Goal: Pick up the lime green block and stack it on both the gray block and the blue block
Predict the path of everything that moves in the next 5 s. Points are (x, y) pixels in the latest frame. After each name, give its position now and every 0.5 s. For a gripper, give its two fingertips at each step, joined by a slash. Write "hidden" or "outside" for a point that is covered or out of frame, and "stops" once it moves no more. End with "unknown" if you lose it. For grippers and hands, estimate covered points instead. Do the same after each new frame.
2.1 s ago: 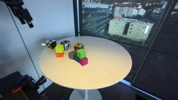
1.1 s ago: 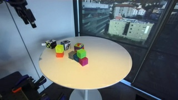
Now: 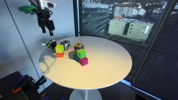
lime yellow-green block: (60, 49) (60, 49) (60, 49) (60, 49) (60, 49) (60, 49) (60, 49) (60, 49) (60, 48) (61, 46) (63, 45)
gripper: (51, 36)/(45, 33) (58, 39)/(50, 38) (59, 40)/(51, 39) (60, 41)/(52, 40) (62, 44)/(54, 43) (62, 46)/(54, 44) (62, 47)/(55, 46) (63, 49)/(56, 47) (63, 49)/(59, 48) (63, 47)/(59, 46) (65, 46)/(61, 45)

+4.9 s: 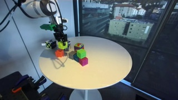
lime yellow-green block: (63, 45) (67, 45) (70, 46) (72, 48) (73, 49) (73, 50) (73, 50) (71, 56) (70, 59) stops
gripper: (65, 46)/(61, 45) (69, 46)/(65, 45) (72, 47)/(68, 46) (73, 48)/(70, 47) (75, 50)/(71, 48) (75, 51)/(72, 50) (75, 51)/(72, 50) (76, 51)/(71, 49) (75, 50)/(70, 48) (71, 52)/(66, 50) (71, 54)/(65, 52)

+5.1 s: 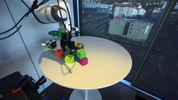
lime yellow-green block: (70, 59) (70, 59) (70, 59) (69, 59) (69, 59) (69, 59) (69, 57) (68, 55) (69, 52) (70, 50) (71, 49)
gripper: (71, 54)/(65, 52) (72, 57)/(65, 55) (72, 58)/(64, 55) (73, 58)/(65, 55) (73, 59)/(66, 57) (72, 59)/(67, 58) (71, 58)/(67, 56) (70, 55)/(66, 53) (71, 52)/(67, 50) (72, 50)/(68, 48) (73, 49)/(69, 47)

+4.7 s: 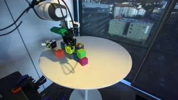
lime yellow-green block: (70, 49) (71, 48) (73, 49) (74, 49) (75, 50) (76, 50) (76, 50) stops
gripper: (72, 50)/(68, 48) (73, 48)/(70, 47) (75, 48)/(71, 47) (76, 49)/(73, 47) (77, 50)/(73, 48) (78, 50)/(74, 48) (79, 49)/(73, 46) (79, 49)/(73, 45) (77, 48)/(71, 44) (71, 46)/(65, 43) (63, 41)/(57, 39)

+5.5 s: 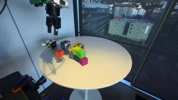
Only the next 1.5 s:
gripper: (56, 35)/(50, 33) (50, 30)/(44, 28) (49, 26)/(41, 25) (49, 26)/(40, 25)

